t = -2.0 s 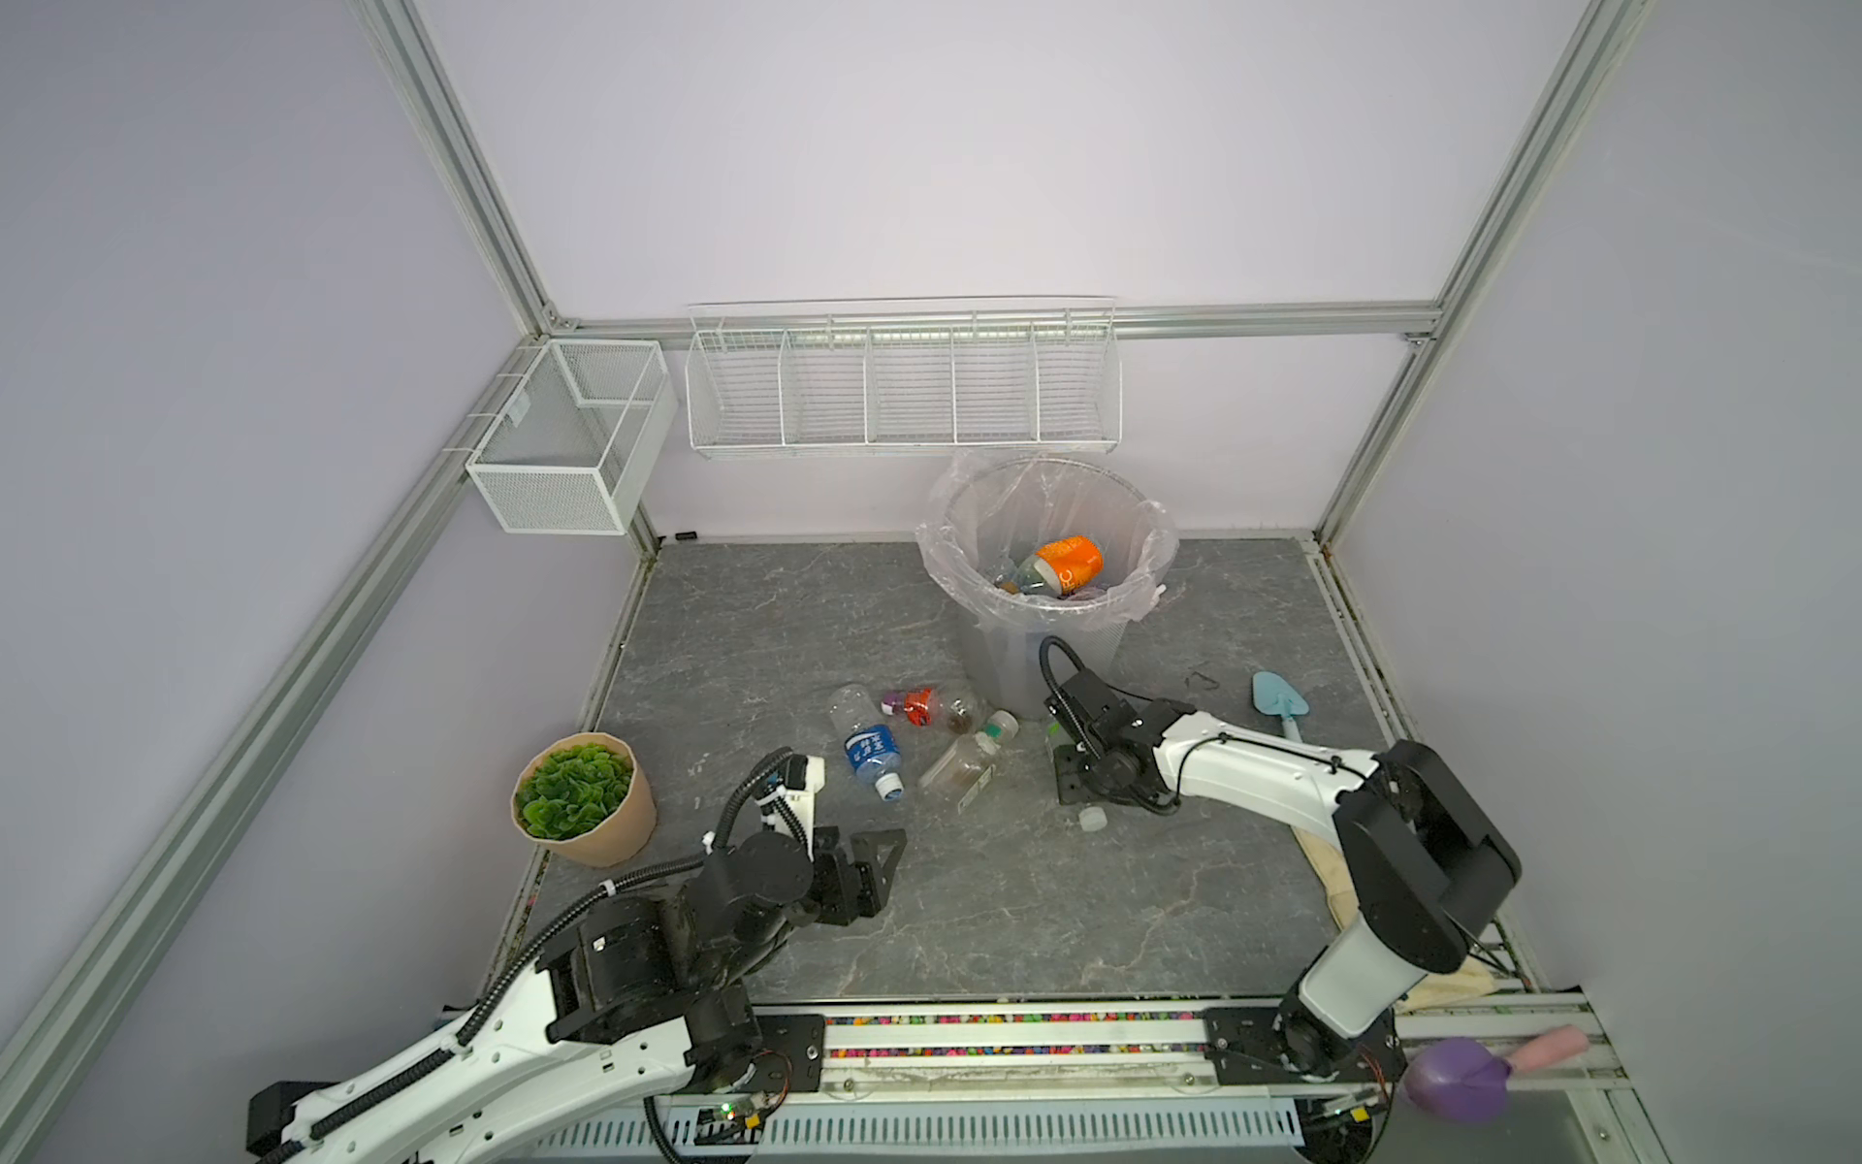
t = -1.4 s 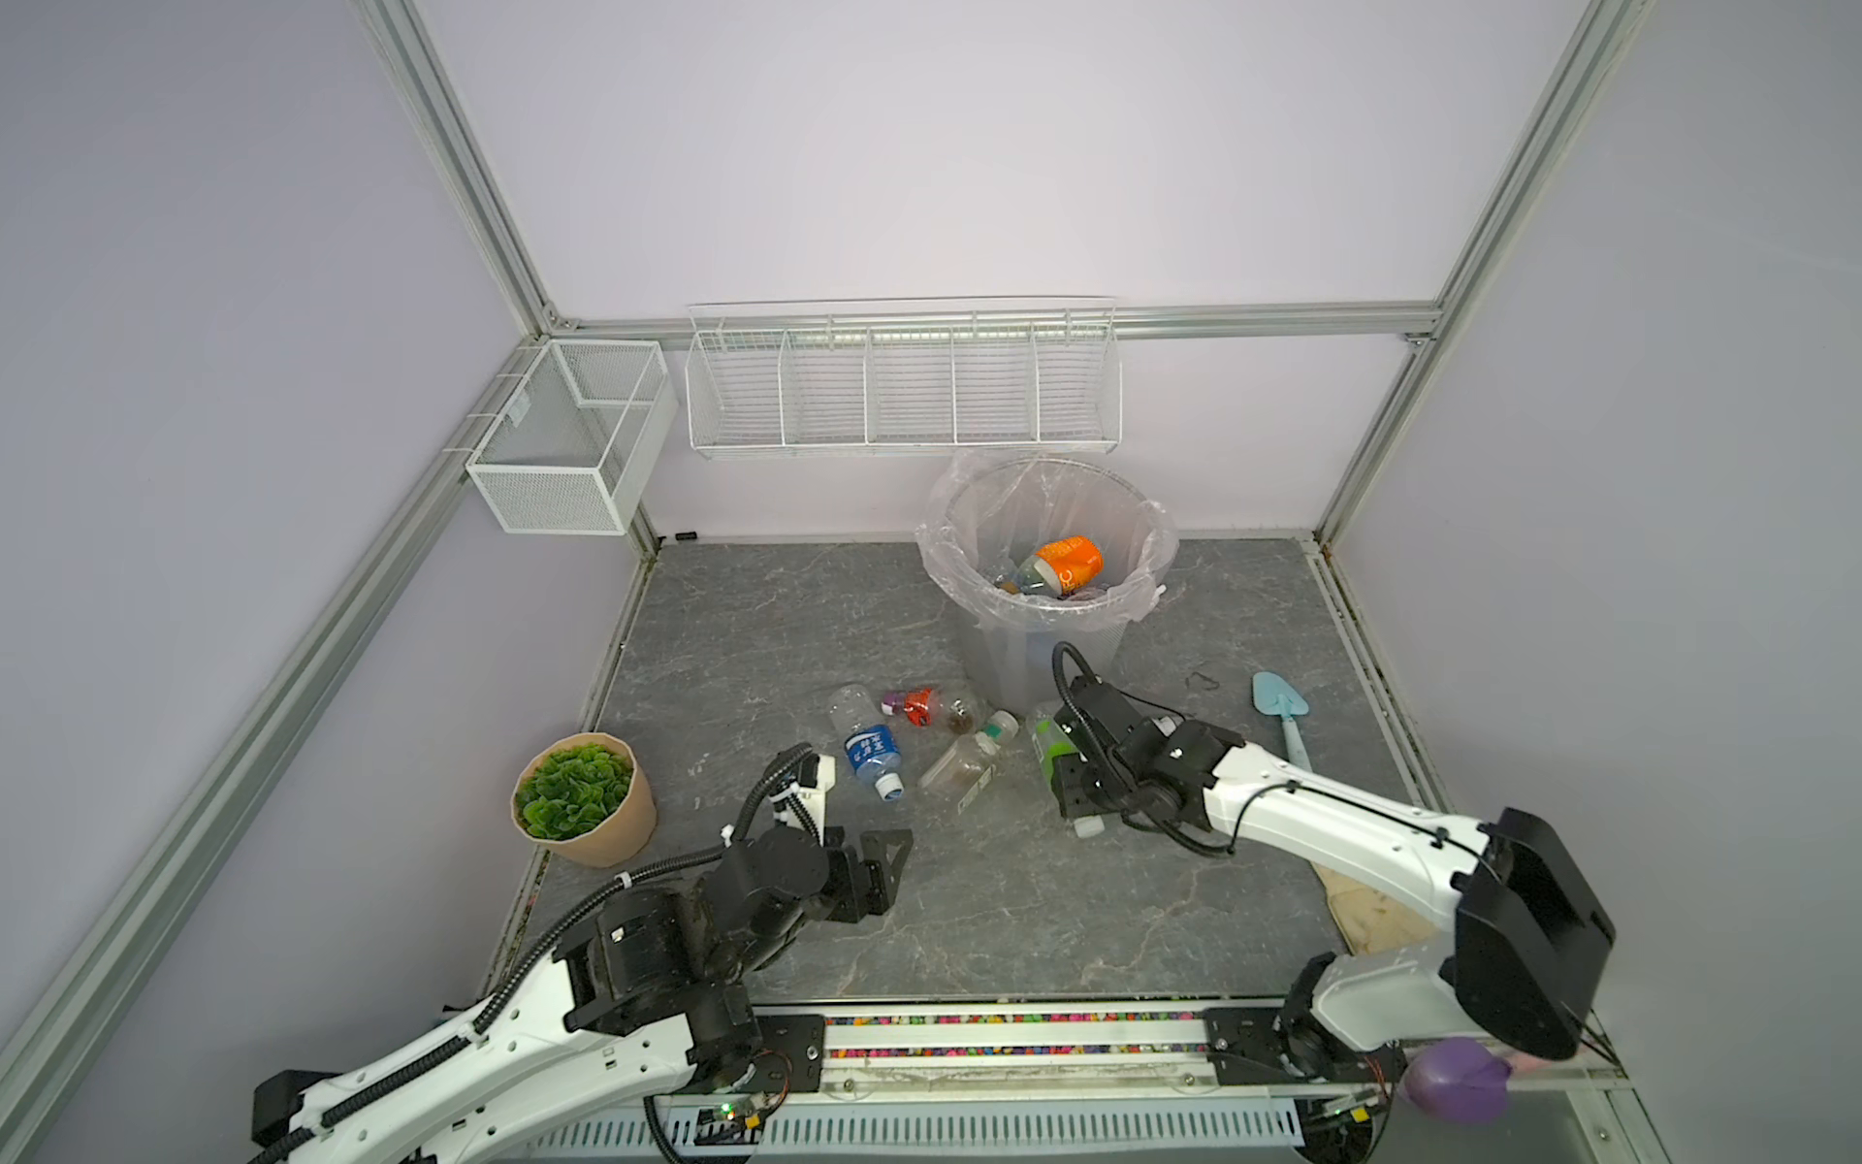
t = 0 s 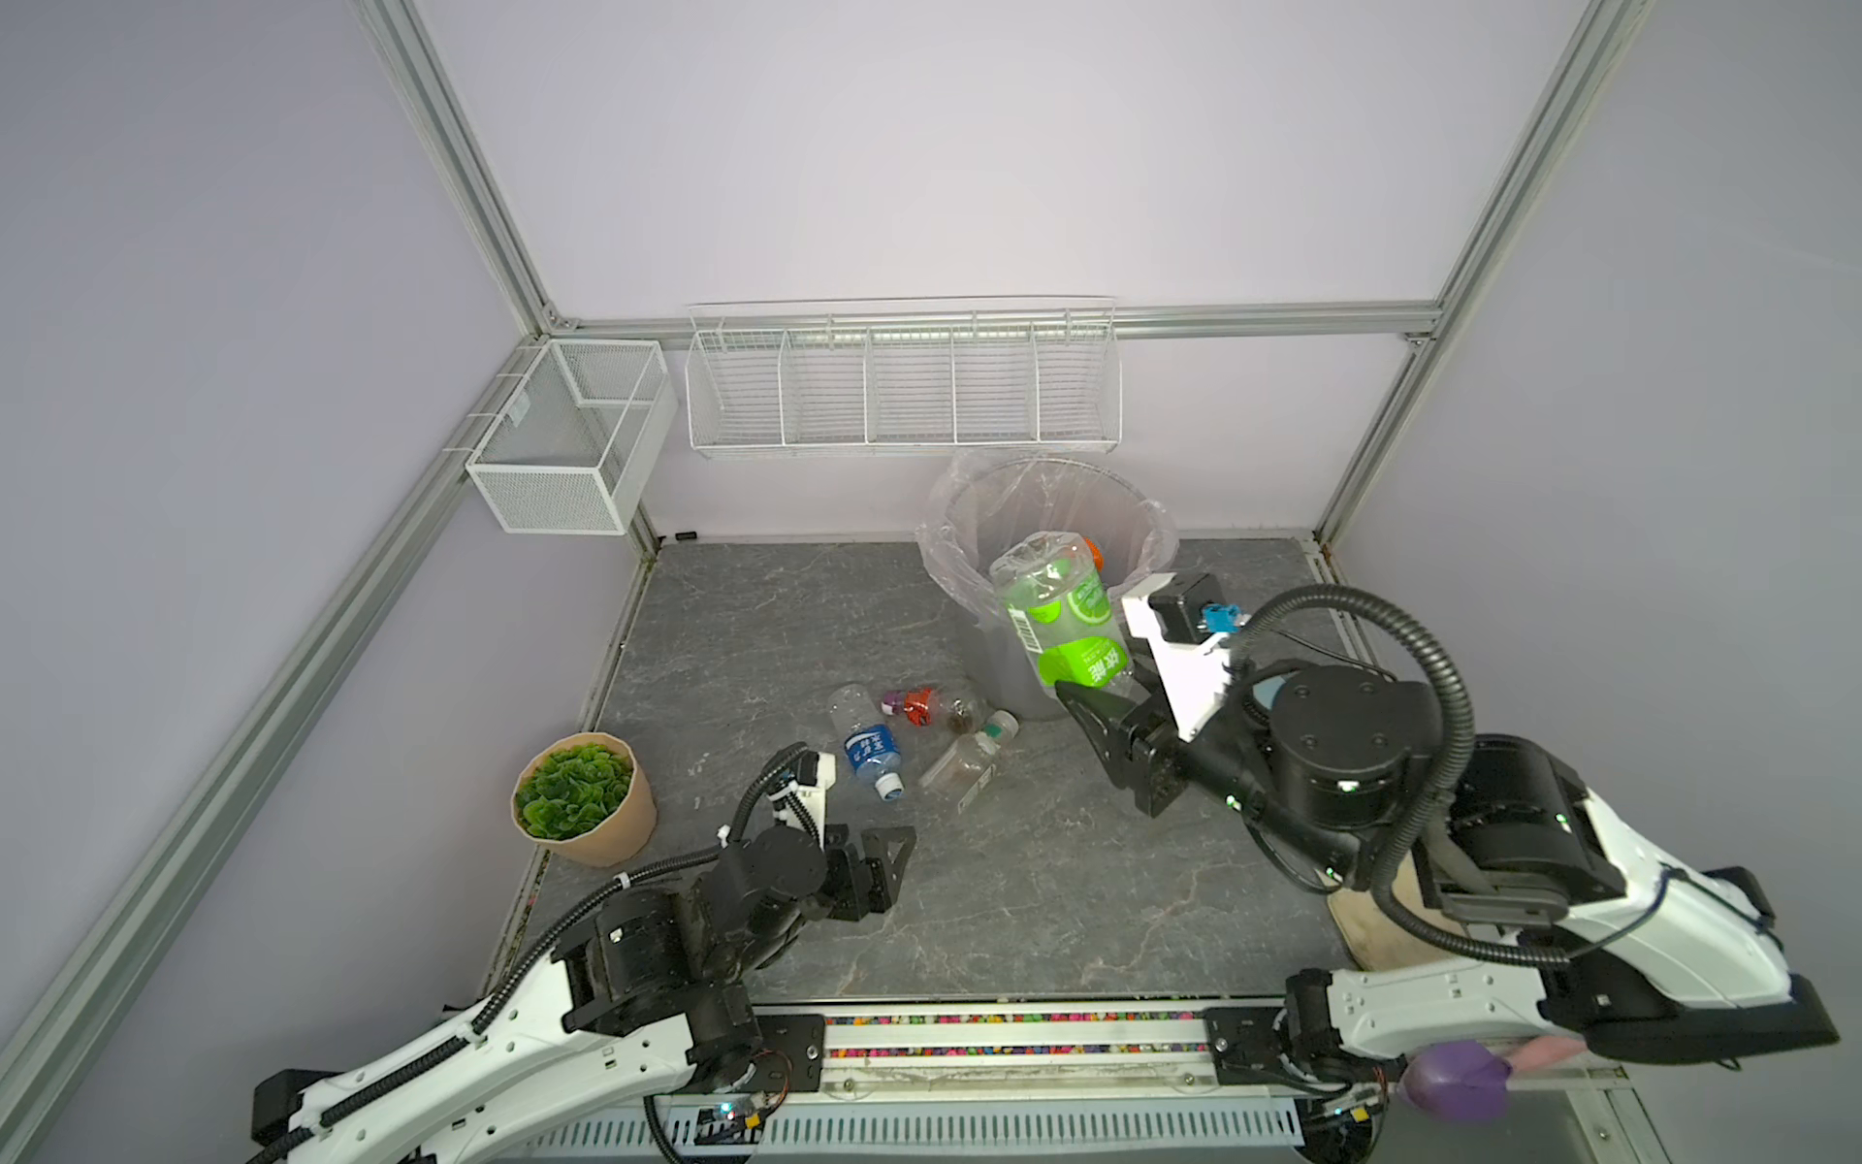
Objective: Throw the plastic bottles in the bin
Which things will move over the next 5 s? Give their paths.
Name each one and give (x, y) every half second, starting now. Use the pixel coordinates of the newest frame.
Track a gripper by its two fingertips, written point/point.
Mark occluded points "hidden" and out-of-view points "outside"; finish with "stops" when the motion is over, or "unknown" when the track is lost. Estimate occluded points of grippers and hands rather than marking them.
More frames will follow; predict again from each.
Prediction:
green-label bottle: (1074, 631) (1134, 584) (1170, 521) (1107, 488) (1037, 521) (1014, 541) stops
robot's right gripper: (1062, 685)/(1107, 650) (1112, 634)/(1165, 603) (1142, 566)/(1199, 545) (1051, 536)/(1121, 523) (1110, 547)/(1190, 534) (1182, 595)/(1257, 609) (1198, 660)/(1248, 711) (1184, 712)/(1213, 777) (1173, 707)/(1198, 771) (1146, 720)/(1174, 779) (1139, 724)/(1171, 782)

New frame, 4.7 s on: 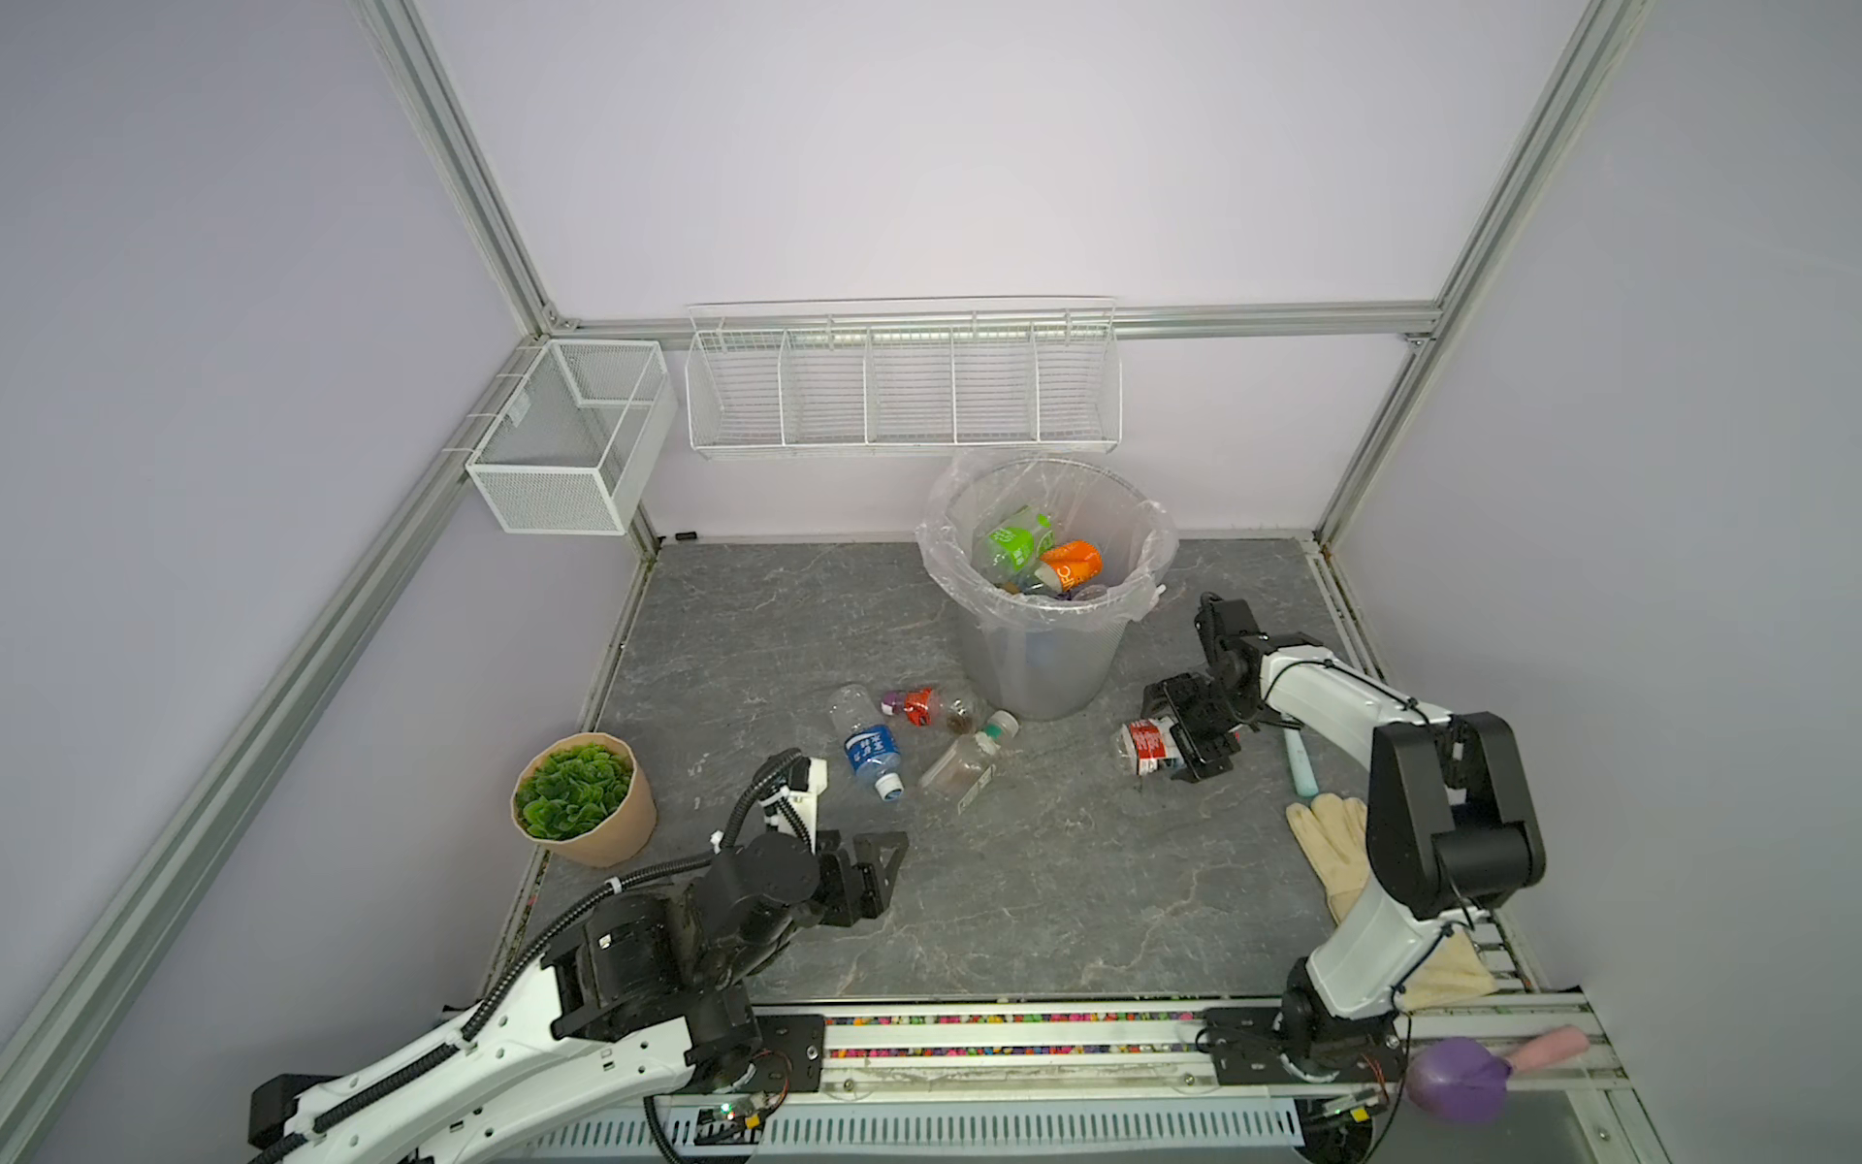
red-capped red-label bottle: (1175, 745) (1175, 751) (1175, 754) (1177, 723) (1185, 663) (1100, 636) (919, 716) (835, 637) (948, 505) (1046, 448) (1071, 512)
robot's right gripper: (1144, 719)/(1173, 776) (1141, 729)/(1171, 781) (1150, 746)/(1166, 775) (1156, 721)/(1171, 748) (1154, 656)/(1173, 676) (1083, 648)/(1110, 641) (892, 718)/(928, 684) (833, 636)/(872, 602) (889, 506)/(937, 475) (1078, 395)/(1122, 380) (1017, 532)/(1089, 513)

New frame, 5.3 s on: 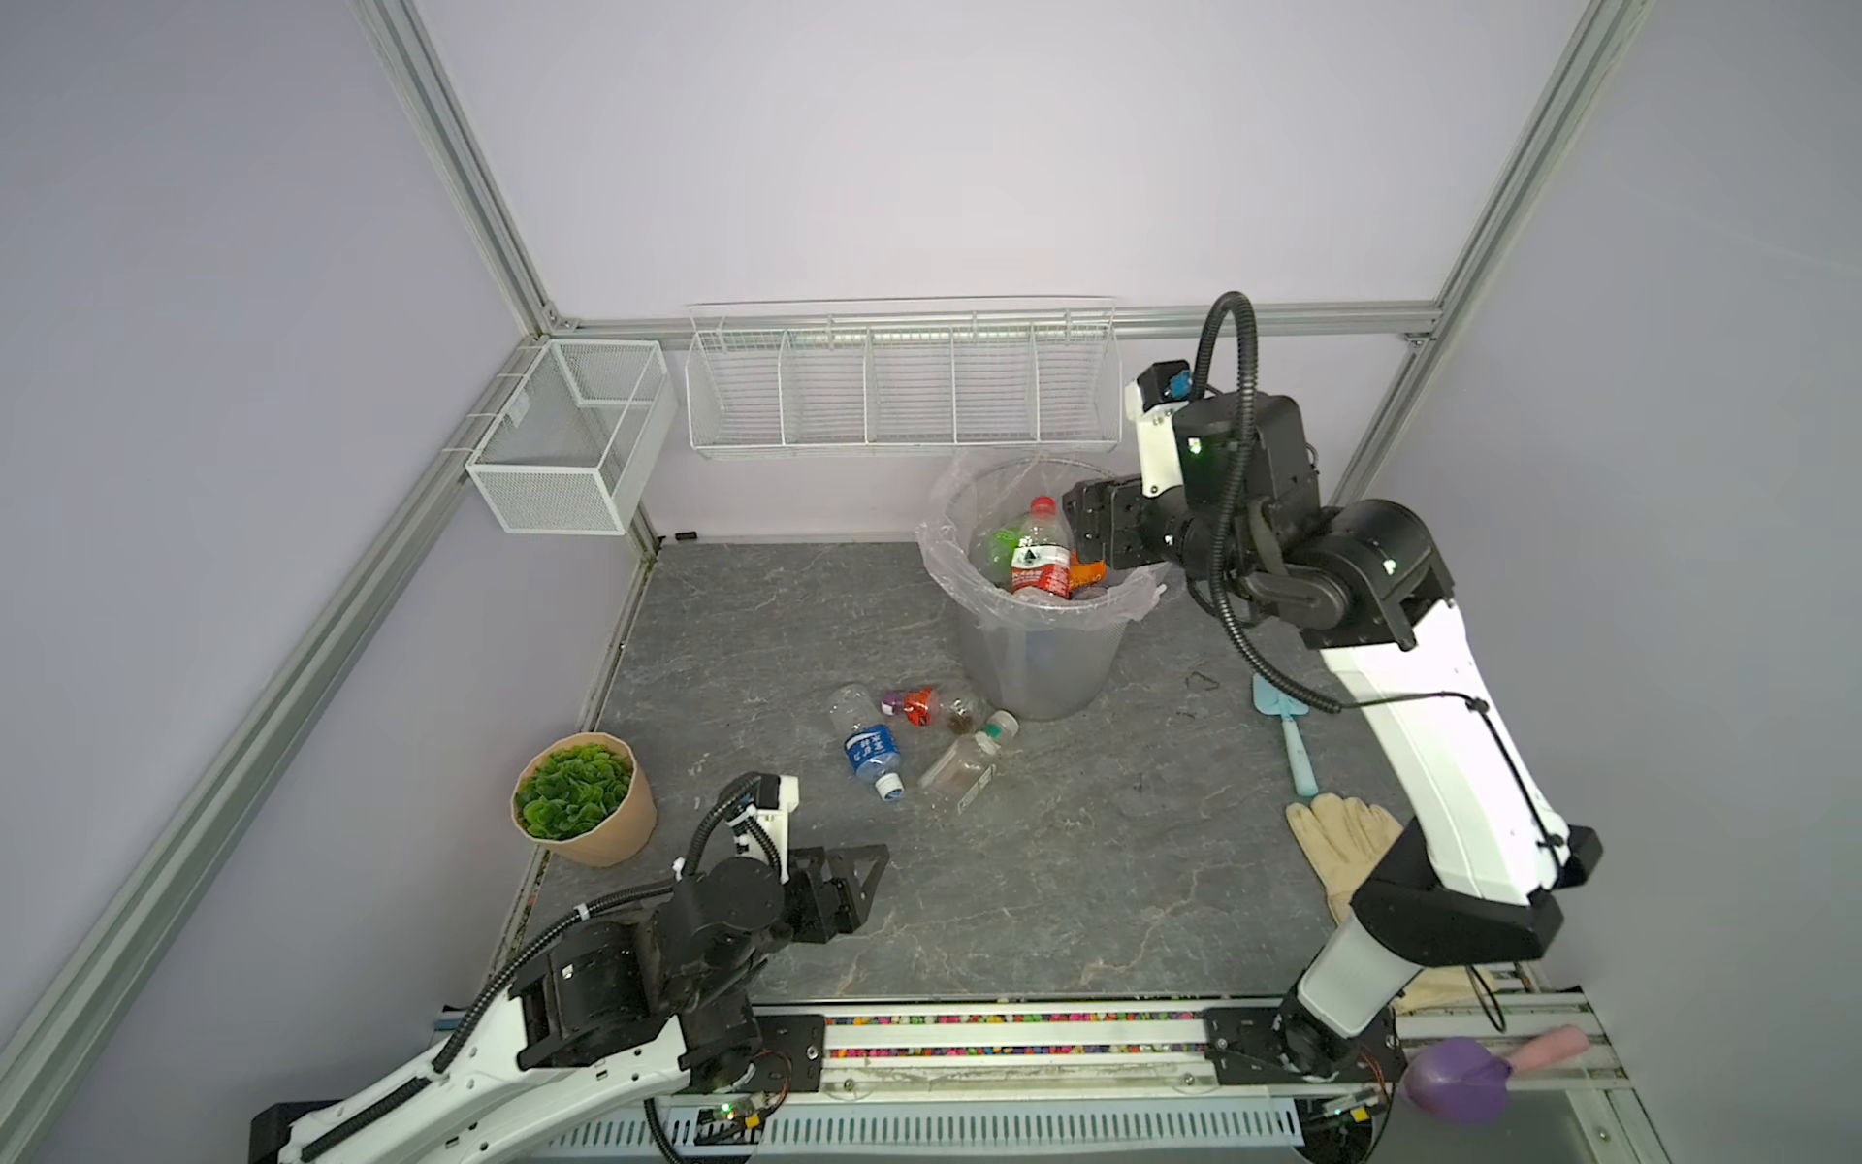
clear white-capped bottle: (969, 760) (969, 760) (969, 760) (969, 760) (969, 760) hidden (960, 766) (917, 723) (850, 660) (831, 608) (941, 533)
purple-capped red-label bottle: (931, 707) (931, 707) hidden hidden hidden (907, 695) (899, 690) hidden (893, 730) stops
robot's left gripper: (825, 855)/(885, 853) (847, 840)/(918, 845) (890, 791)/(965, 800) (916, 763)/(987, 773) (934, 766)/(997, 776) (952, 791)/(987, 801) (941, 799)/(979, 810) (896, 758)/(936, 768) (830, 679)/(874, 691) (783, 640)/(828, 655) (855, 566)/(905, 583)
robot's right gripper: (1065, 502)/(1147, 488) (1070, 643)/(1143, 619) (1105, 753)/(1171, 735) (1143, 804)/(1205, 793) (1156, 816)/(1218, 807) (1161, 817)/(1223, 810) (1173, 817)/(1234, 812) stops

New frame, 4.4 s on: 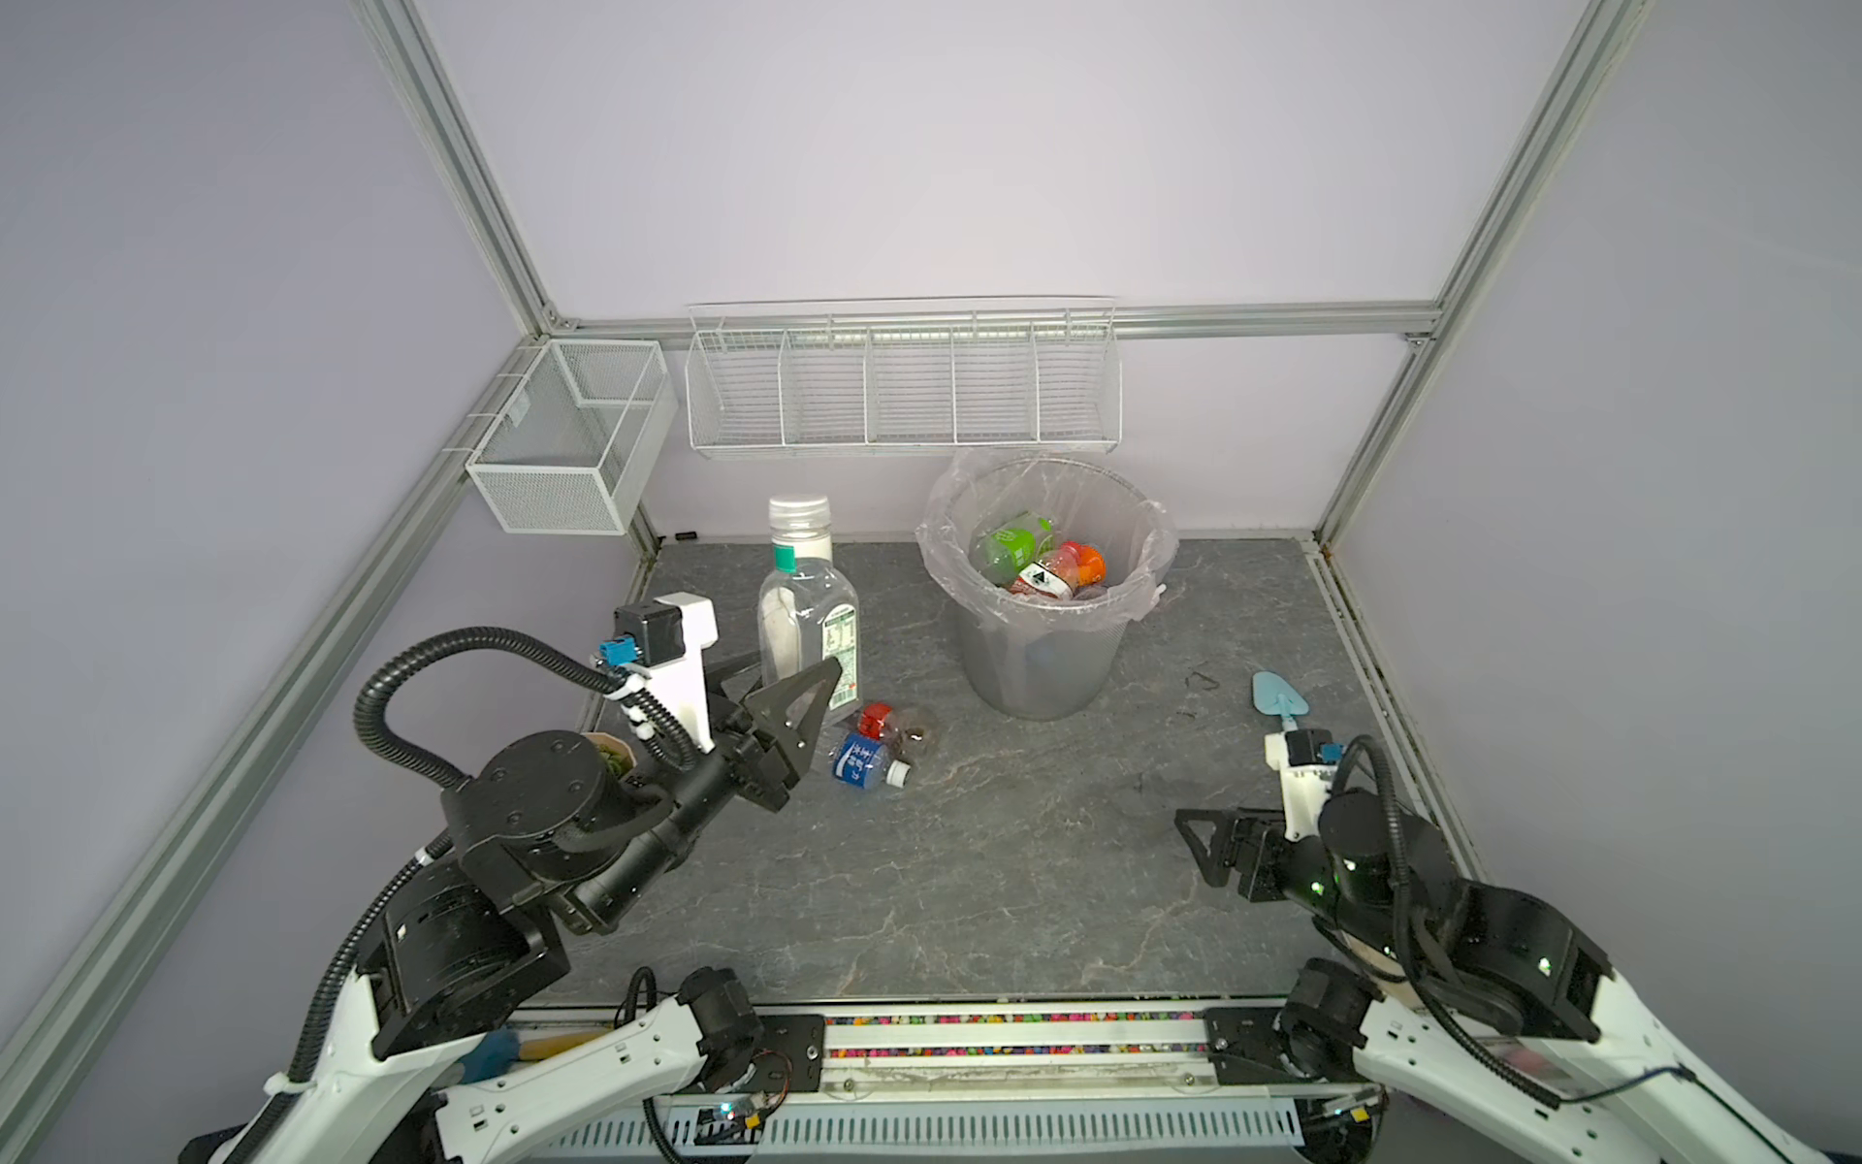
clear white-capped bottle: (809, 623) (919, 548) (1016, 503) (1057, 557) (1071, 550) stops
robot's left gripper: (791, 650)/(836, 665) (822, 578)/(871, 595) (1007, 506)/(1055, 522) (1018, 507)/(1106, 523) (878, 501)/(980, 516) (797, 637)/(891, 641) (787, 759)/(865, 731) (781, 796)/(844, 740) (791, 801)/(843, 739) (812, 781)/(859, 721) (831, 787)/(842, 771)
robot's right gripper: (1177, 816)/(1236, 816) (1180, 818)/(1239, 819) (1187, 823)/(1246, 825) (1225, 835)/(1281, 837) (1223, 839)/(1279, 842) (1198, 837)/(1258, 840) (1185, 835)/(1245, 841) (1189, 836)/(1250, 844) stops

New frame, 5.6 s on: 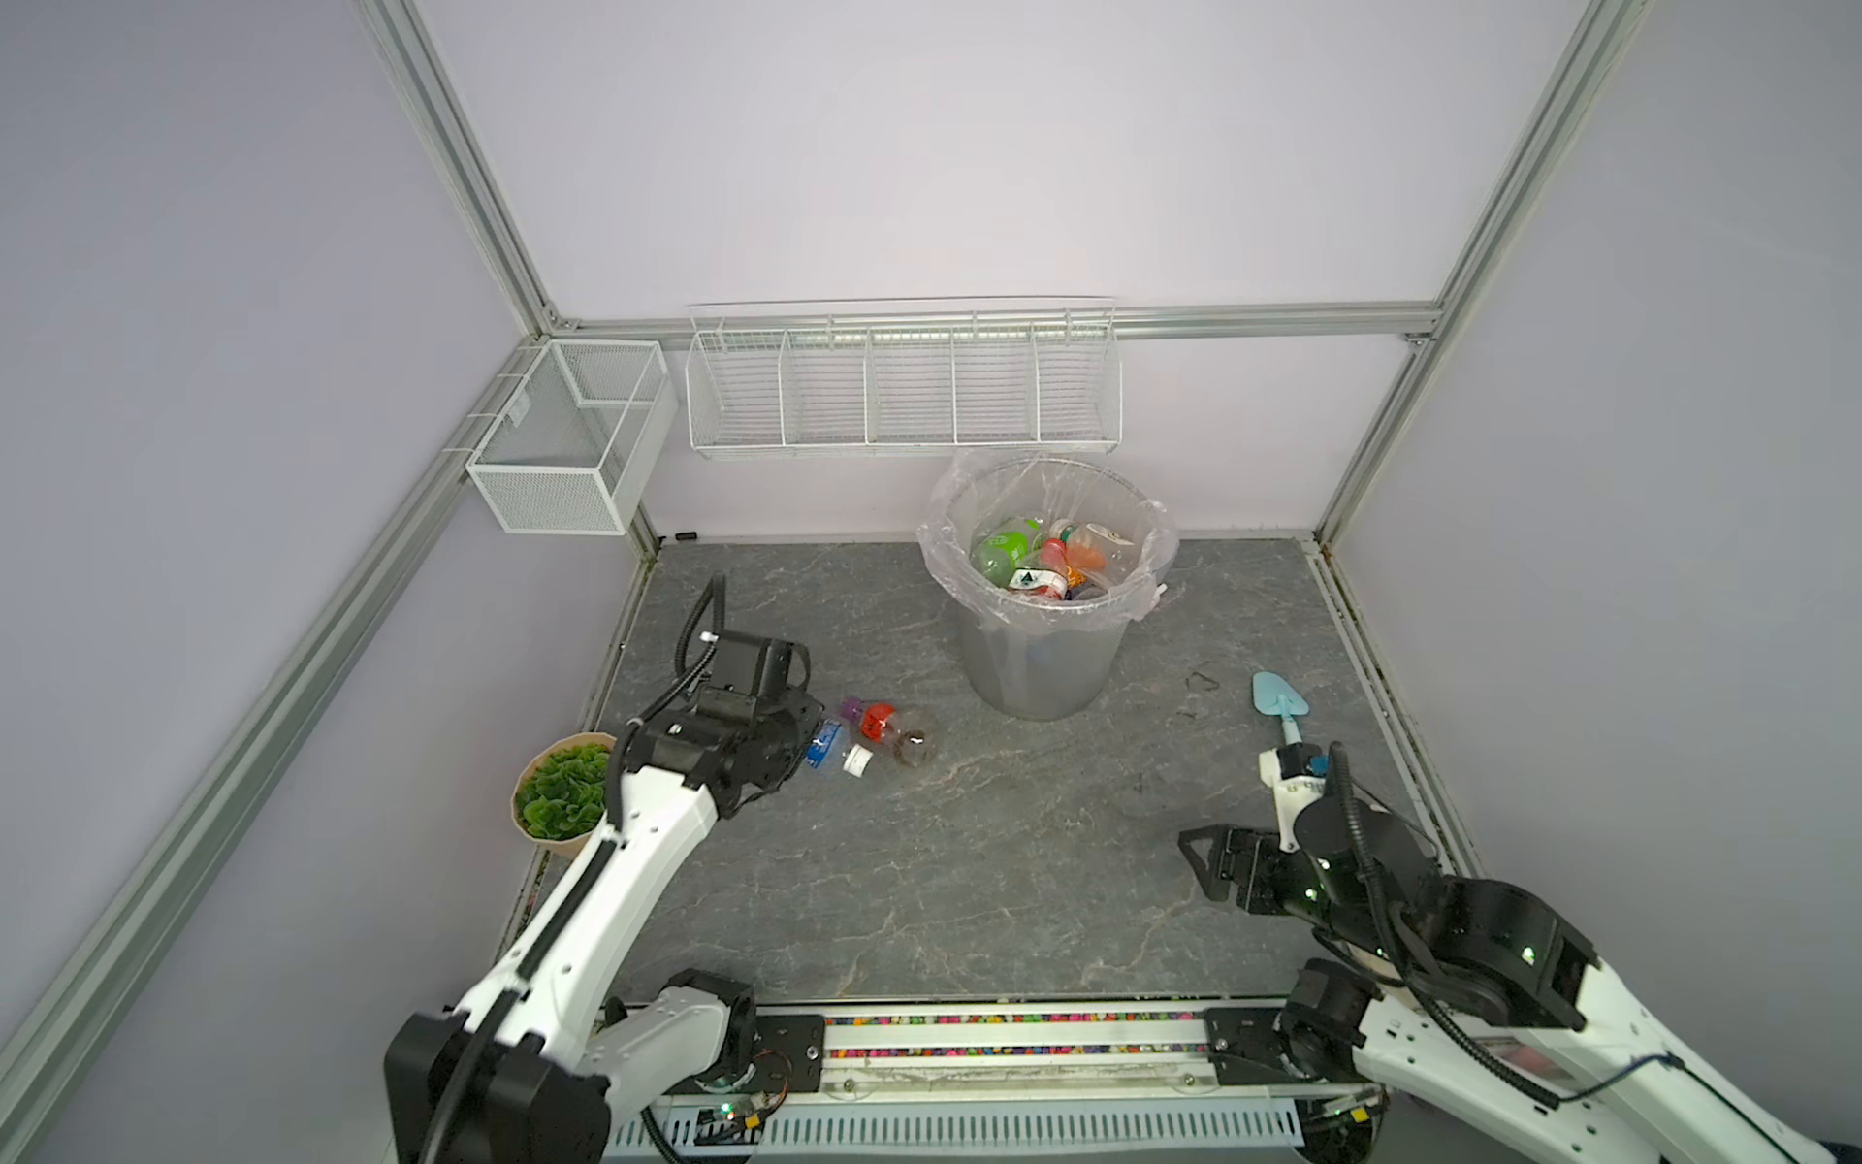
blue-label bottle: (809, 736) (770, 696) (732, 655) (708, 594) (742, 451) (938, 464) (1068, 544) stops
robot's left gripper: (798, 737)/(809, 718) (718, 716)/(732, 695) (659, 675)/(674, 663) (730, 580)/(745, 581) (771, 436)/(789, 436) (988, 444)/(1048, 448) (921, 396)/(1019, 411) (833, 560)/(924, 582) (724, 732)/(804, 754) (718, 793)/(795, 814) (712, 806)/(785, 829)
robot's right gripper: (1180, 838)/(1243, 844) (1102, 843)/(1166, 831) (1040, 877)/(1102, 852) (1042, 872)/(1104, 847) (1091, 867)/(1154, 848) (1109, 864)/(1173, 847) (1137, 859)/(1199, 844) (1073, 856)/(1137, 826) (927, 839)/(977, 781) (877, 768)/(925, 724) (891, 748)/(939, 712)

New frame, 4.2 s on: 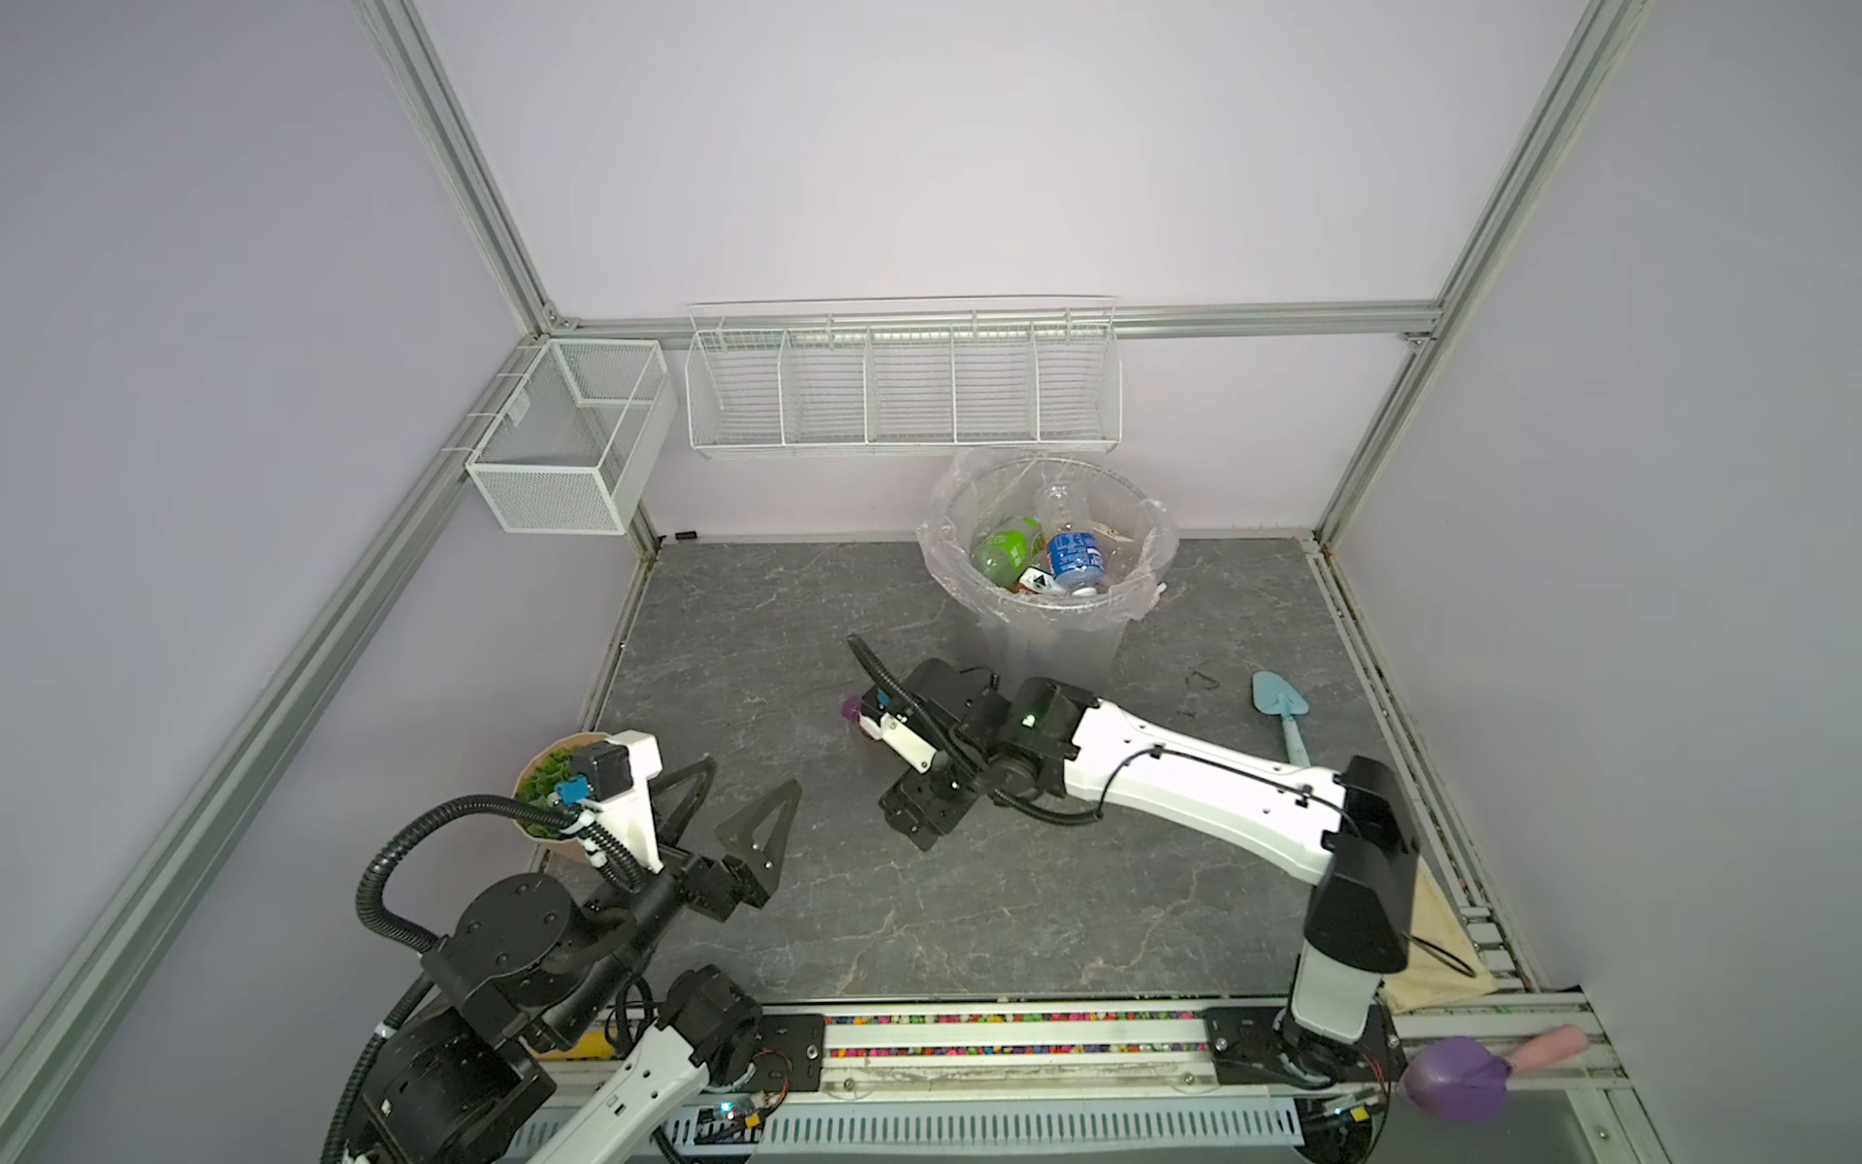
purple-capped red-label bottle: (893, 730) (893, 730) (893, 730) (887, 730) (932, 648) (977, 566) (1022, 498) (1067, 488) (1014, 537) (996, 548) (995, 547)
robot's left gripper: (716, 763)/(796, 784) (721, 800)/(796, 821) (711, 808)/(783, 830) (709, 807)/(783, 827) (708, 807)/(782, 826) (708, 807)/(782, 826) (708, 806)/(782, 826) (711, 805)/(786, 824) (712, 805)/(786, 823) (712, 805)/(786, 823) (725, 790)/(806, 798)
robot's right gripper: (892, 822)/(939, 768) (879, 749)/(927, 710) (896, 748)/(944, 713) (890, 759)/(931, 731) (888, 758)/(912, 737) (864, 662)/(895, 633) (1062, 541)/(1108, 510) (1079, 546)/(1126, 515) (1024, 532)/(1094, 503) (1083, 515)/(1169, 486) (1097, 566)/(1179, 534)

